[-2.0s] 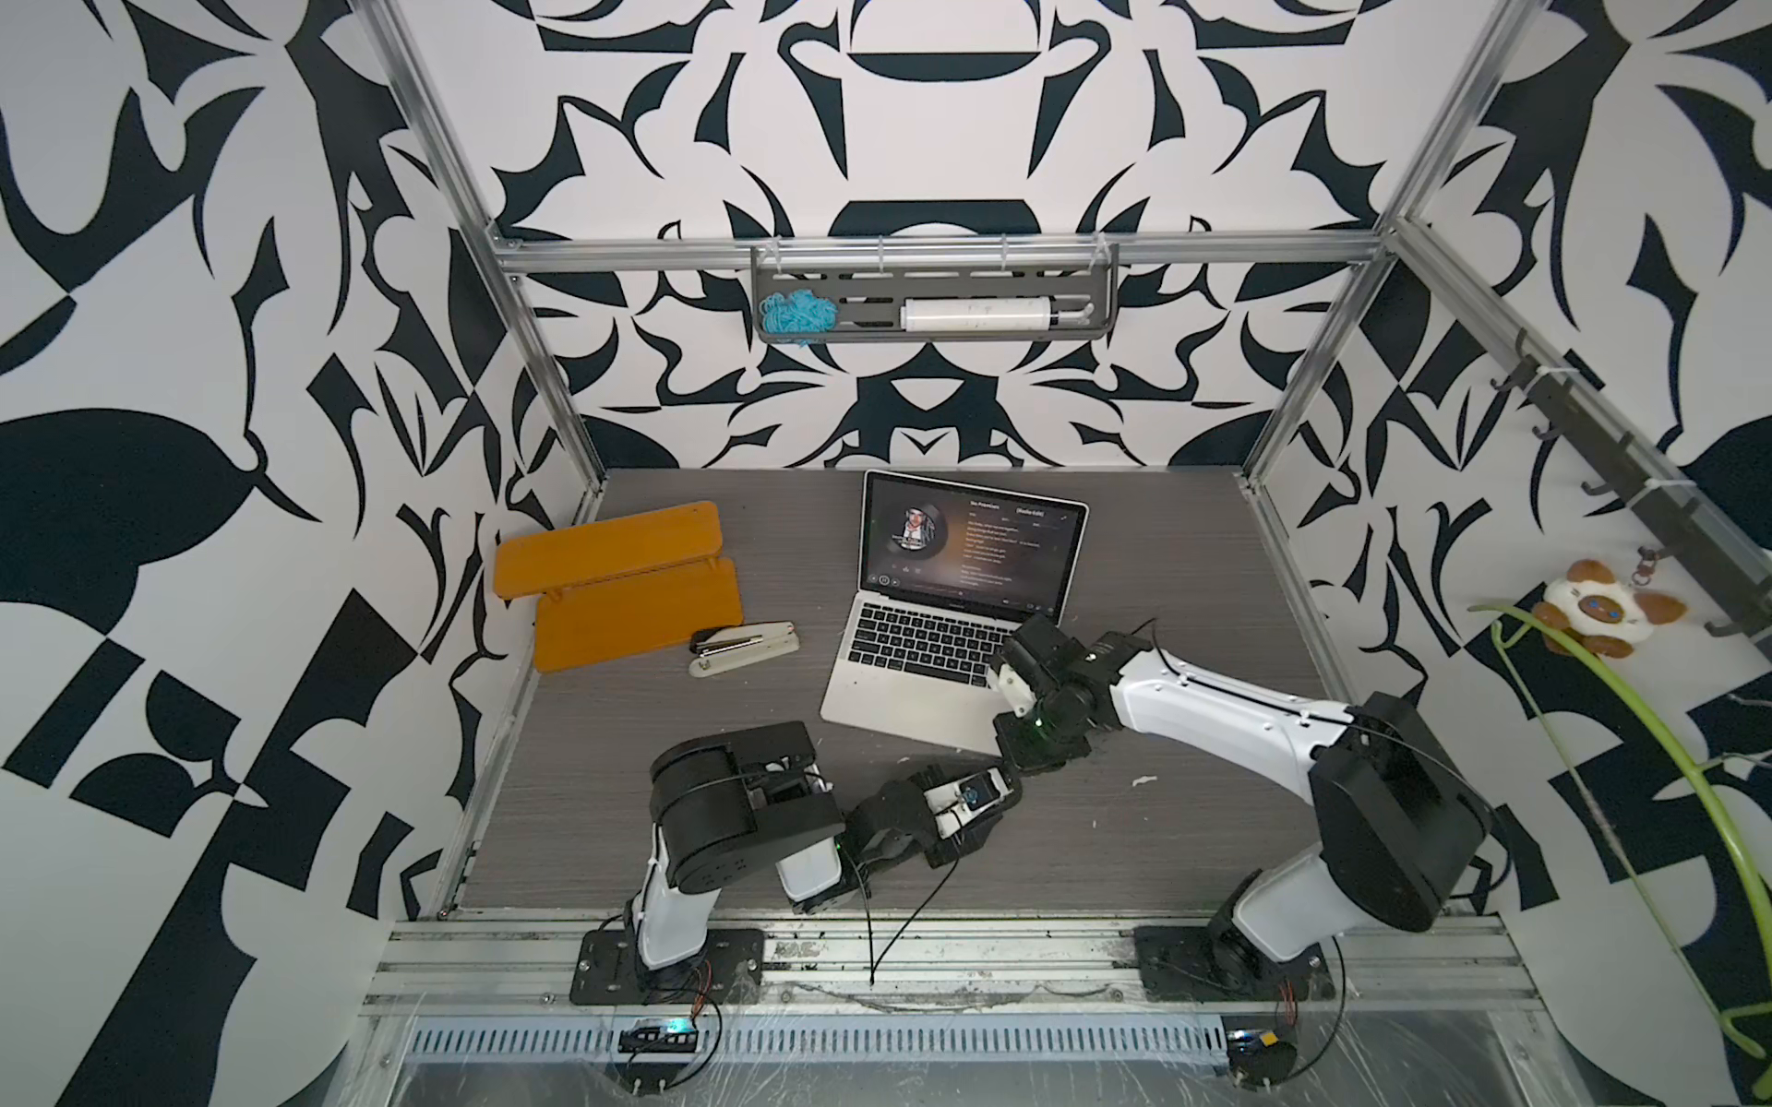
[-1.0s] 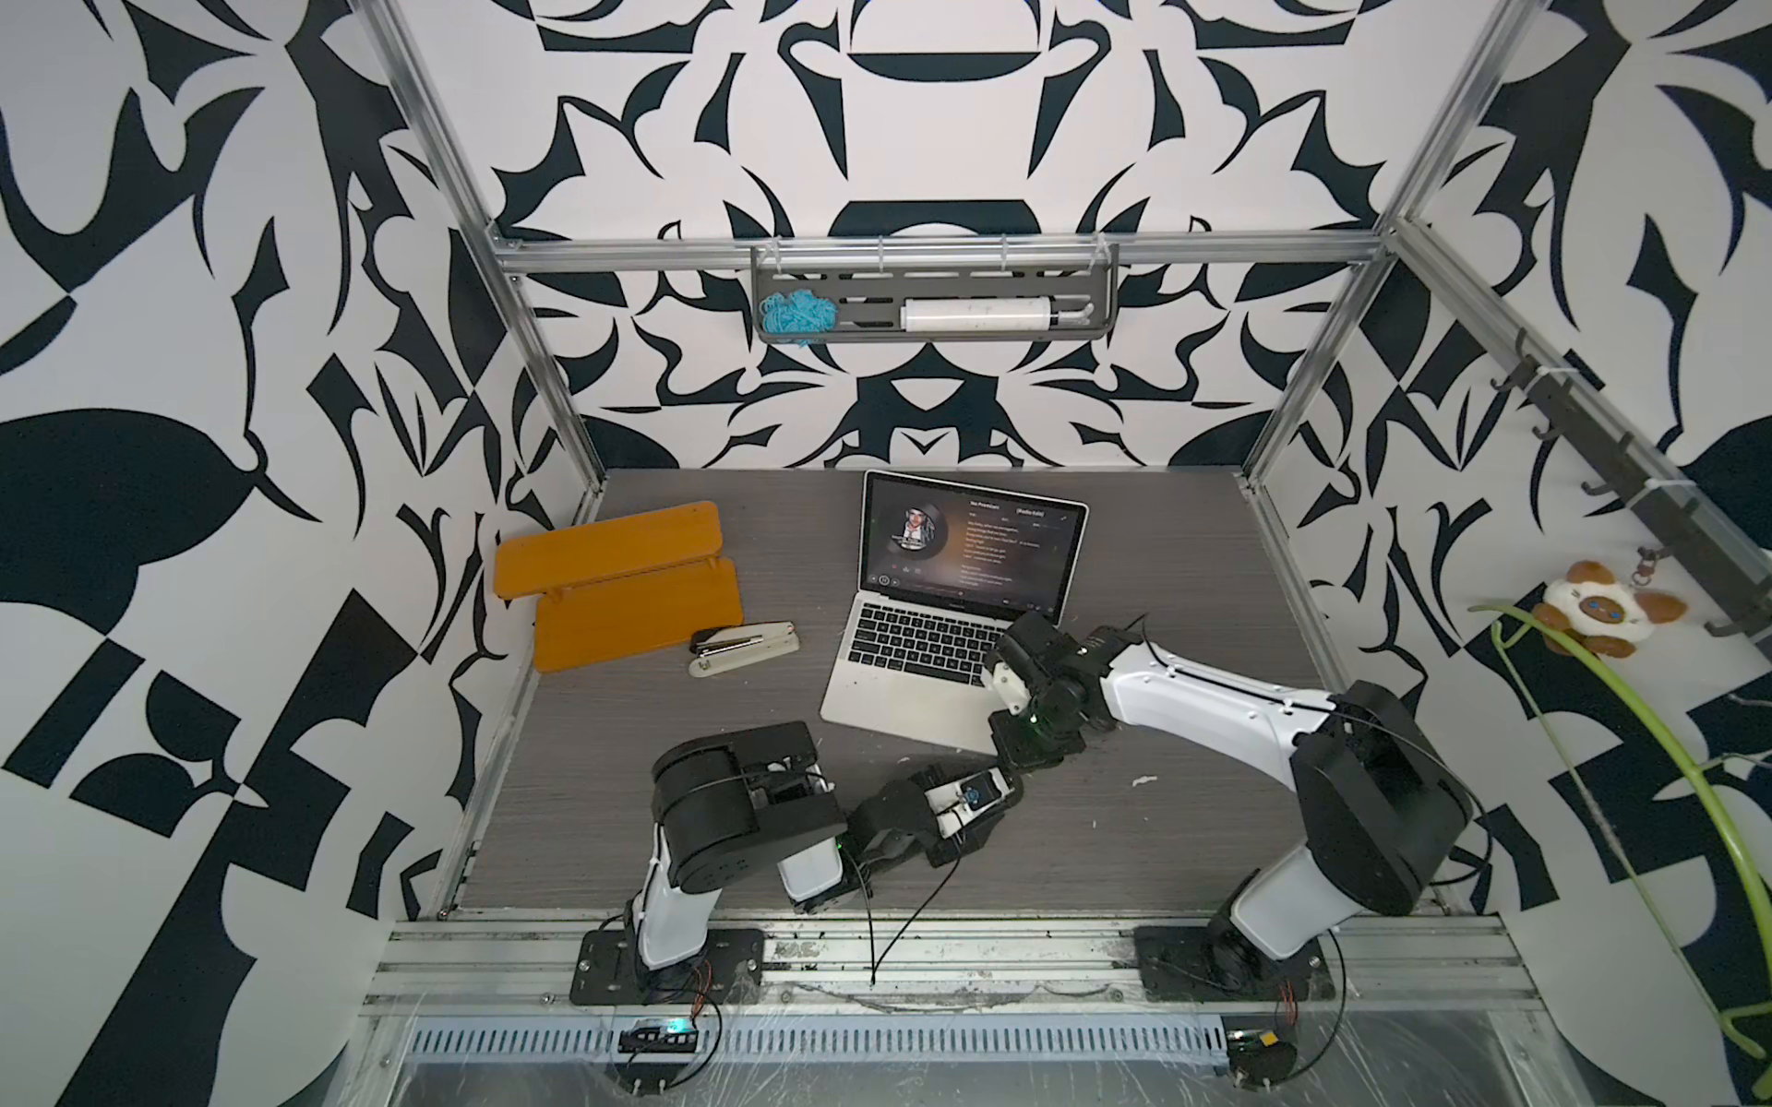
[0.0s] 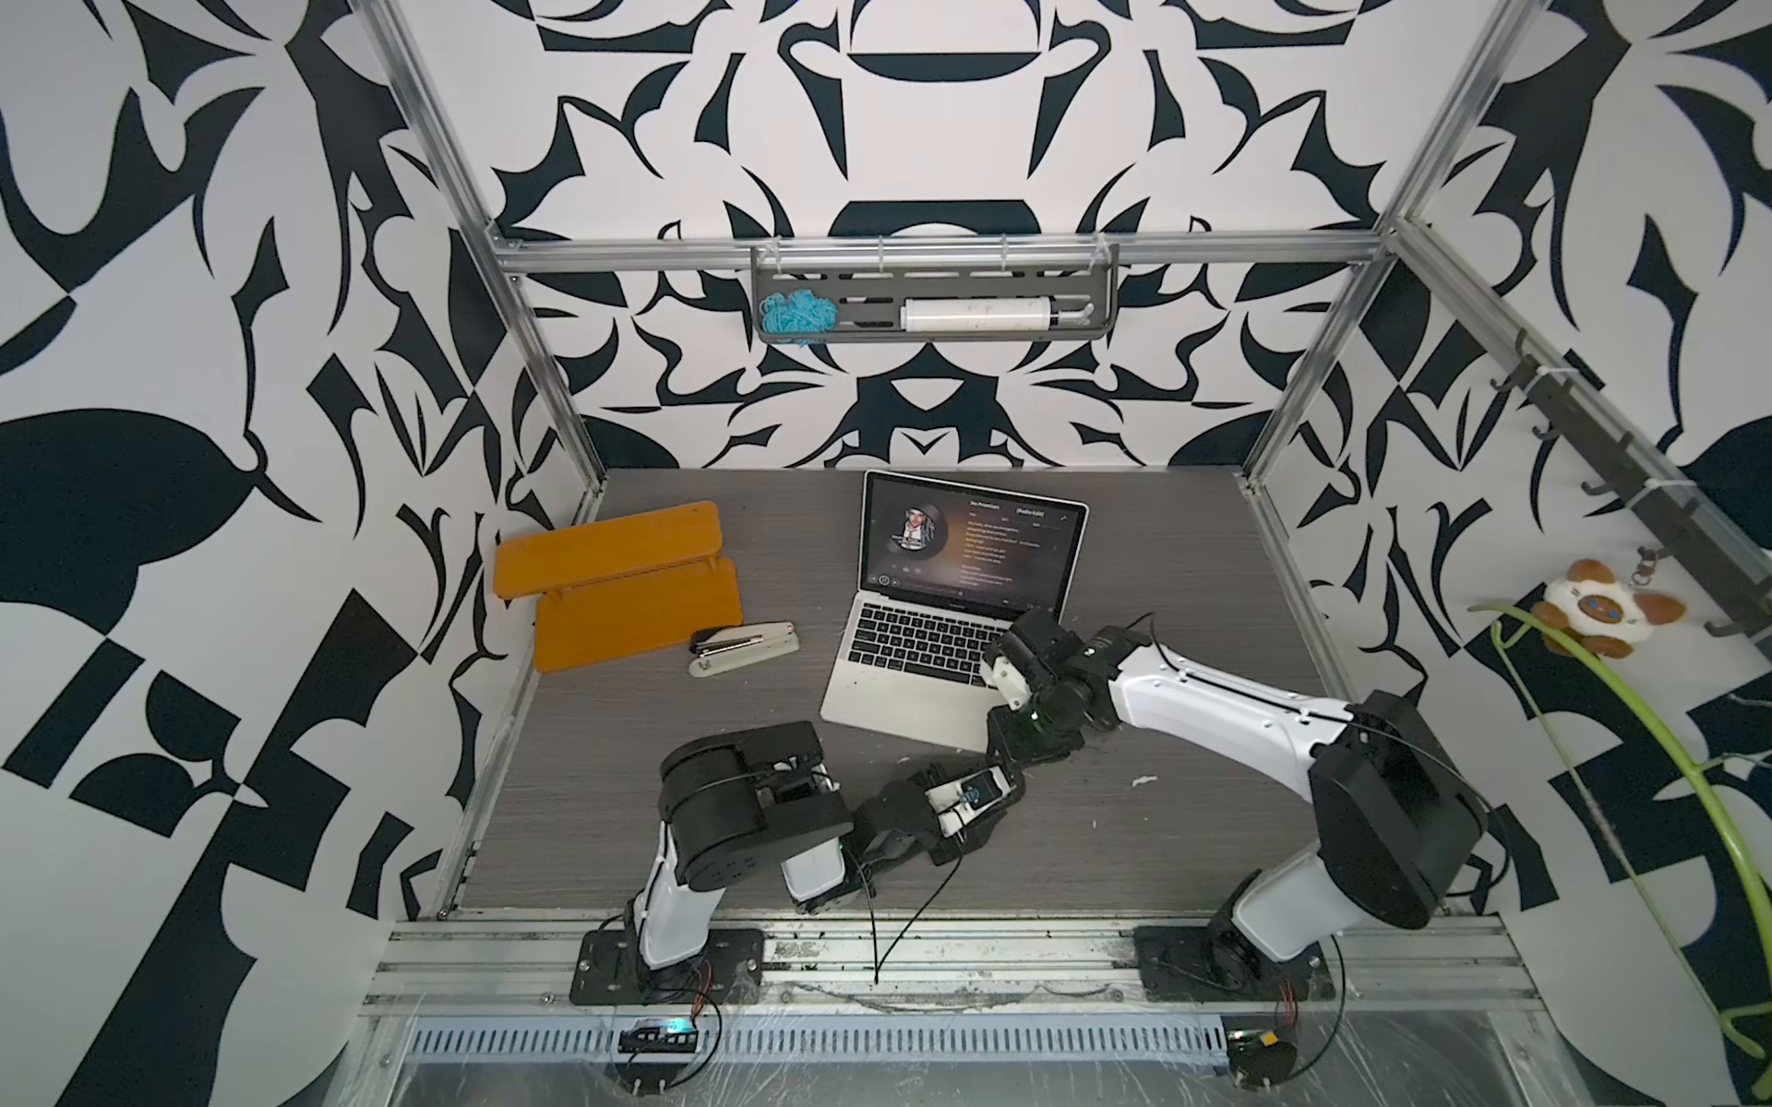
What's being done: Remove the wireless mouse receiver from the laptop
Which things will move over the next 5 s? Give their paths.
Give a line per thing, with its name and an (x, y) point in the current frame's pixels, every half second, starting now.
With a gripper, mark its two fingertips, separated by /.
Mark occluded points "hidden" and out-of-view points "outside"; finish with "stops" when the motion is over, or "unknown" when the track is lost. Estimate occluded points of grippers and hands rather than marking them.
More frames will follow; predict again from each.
small USB mouse receiver: hidden hidden hidden hidden hidden hidden (1000, 733) (987, 754) (996, 768) stops
right gripper: (1000, 764)/(1011, 769) (1038, 725)/(1052, 728) (1055, 720)/(1069, 733) (1055, 706)/(1069, 720) (1056, 699)/(1069, 712) (1044, 705)/(1053, 716) (1002, 726)/(1005, 737) (987, 749)/(989, 760) (996, 763)/(999, 774) stops

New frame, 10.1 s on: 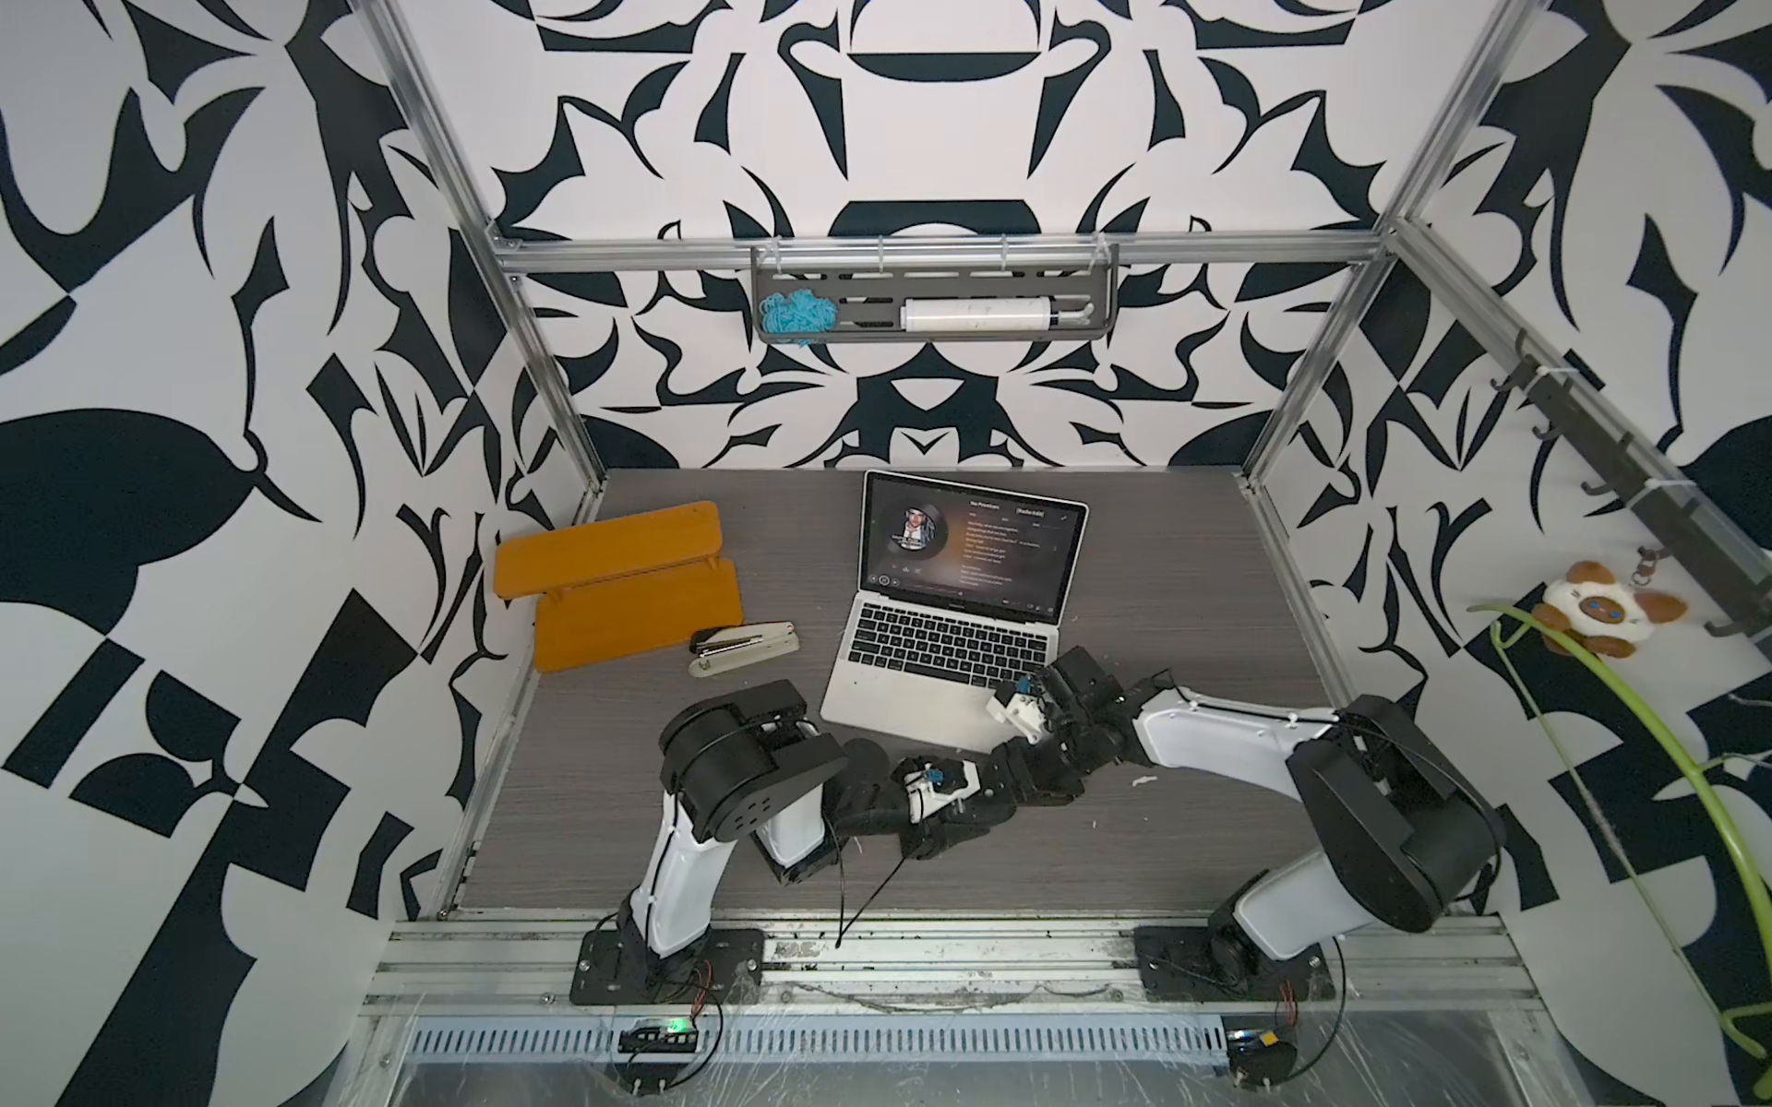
black wireless mouse: (972, 814) (972, 814) (975, 814) (974, 814) (961, 824) (958, 811) (952, 805) (949, 799) (949, 773) (955, 717) (943, 705)
left gripper: (997, 780)/(1005, 814) (997, 780)/(1005, 814) (1000, 780)/(1009, 814) (1001, 781)/(1009, 815) (983, 793)/(986, 832) (983, 780)/(983, 819) (977, 772)/(977, 814) (964, 766)/(957, 815) (928, 735)/(898, 803) (906, 665)/(903, 699) (911, 671)/(906, 704)
right gripper: (983, 780)/(991, 792) (986, 767)/(994, 778) (995, 777)/(1003, 788) (997, 777)/(1005, 788) (995, 728)/(1001, 740) (977, 761)/(991, 787) (969, 767)/(983, 794) (962, 764)/(976, 795) (961, 751)/(973, 785) (970, 697)/(975, 733) (960, 686)/(965, 722)

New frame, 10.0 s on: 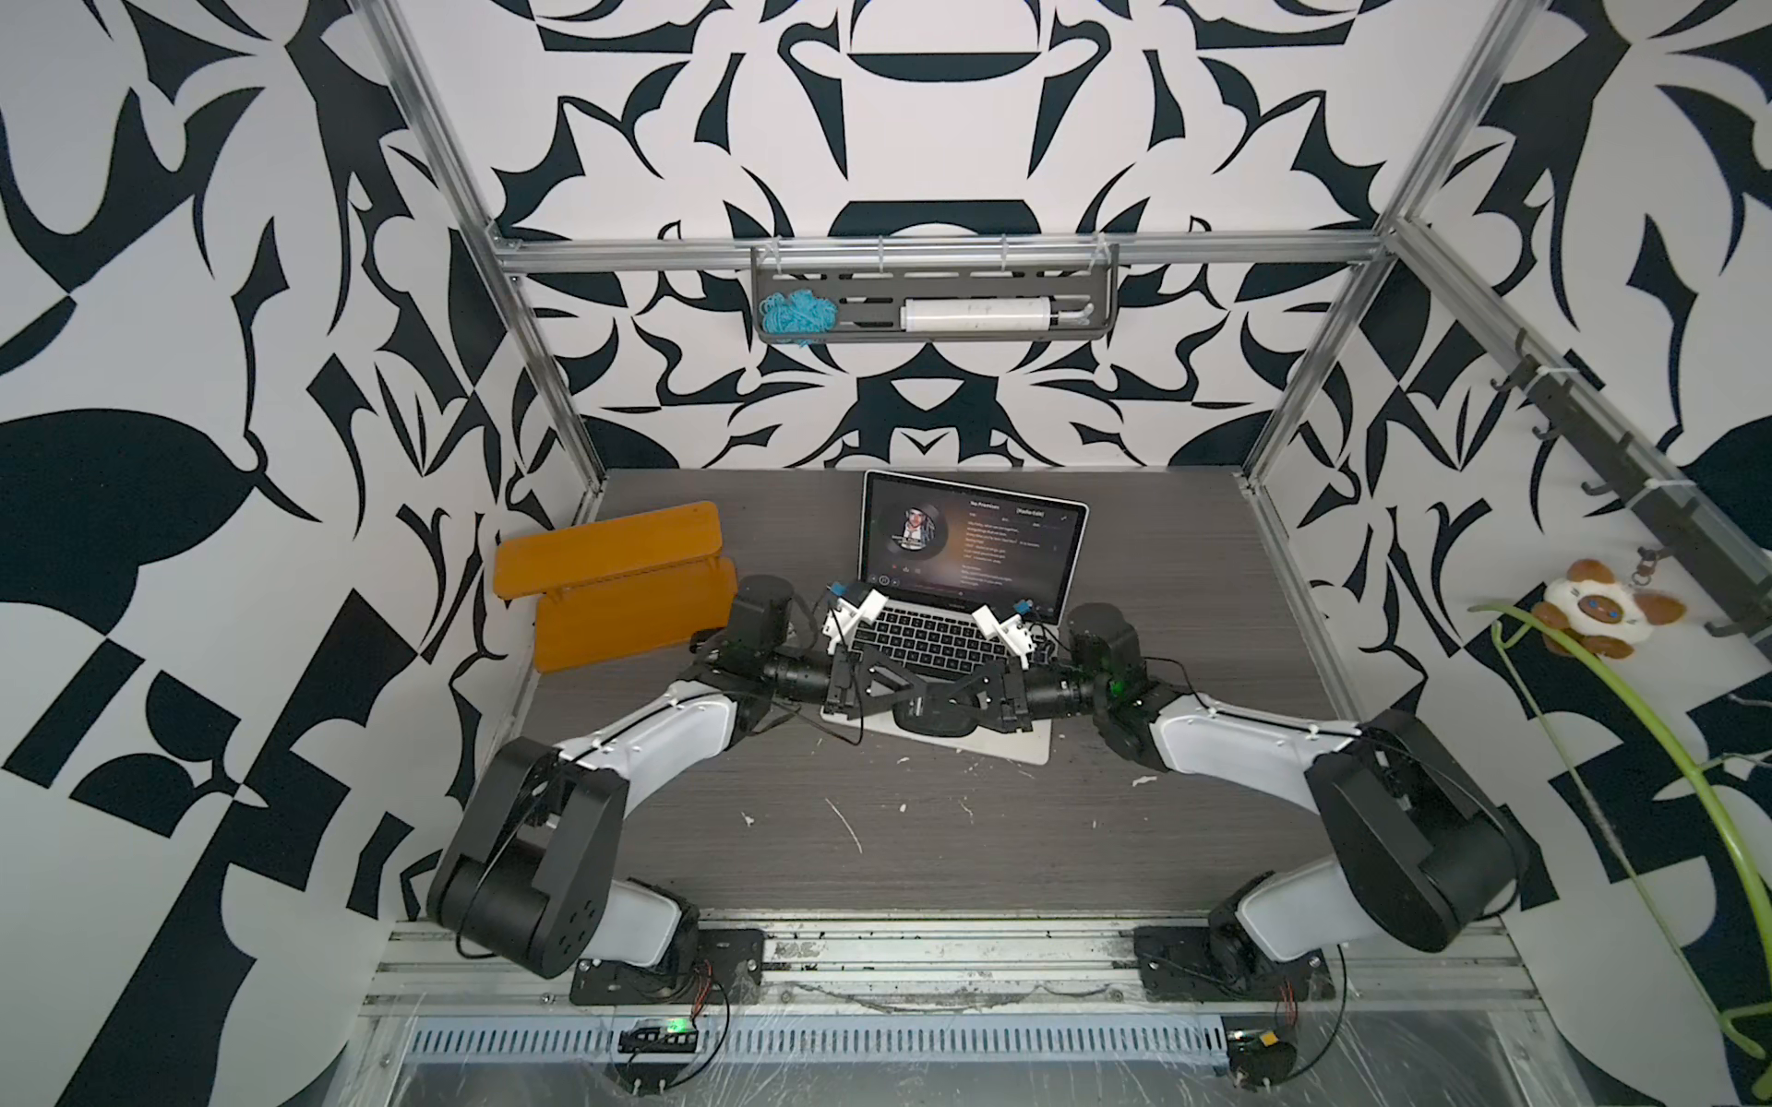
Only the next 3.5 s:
black wireless mouse: (939, 711) (1080, 664) (1101, 673) stops
left gripper: (911, 681)/(894, 711) (867, 639)/(856, 664) (849, 647)/(836, 679) (834, 654)/(822, 690) (811, 650)/(806, 689) (772, 617)/(772, 661) (750, 631)/(750, 678) (761, 642)/(759, 689)
right gripper: (955, 692)/(966, 728) (1041, 648)/(1047, 686) (1060, 661)/(1079, 693) (1060, 671)/(1077, 699) (1066, 637)/(1080, 678) (1130, 639)/(1152, 681) (1130, 650)/(1146, 697) (1127, 645)/(1146, 695)

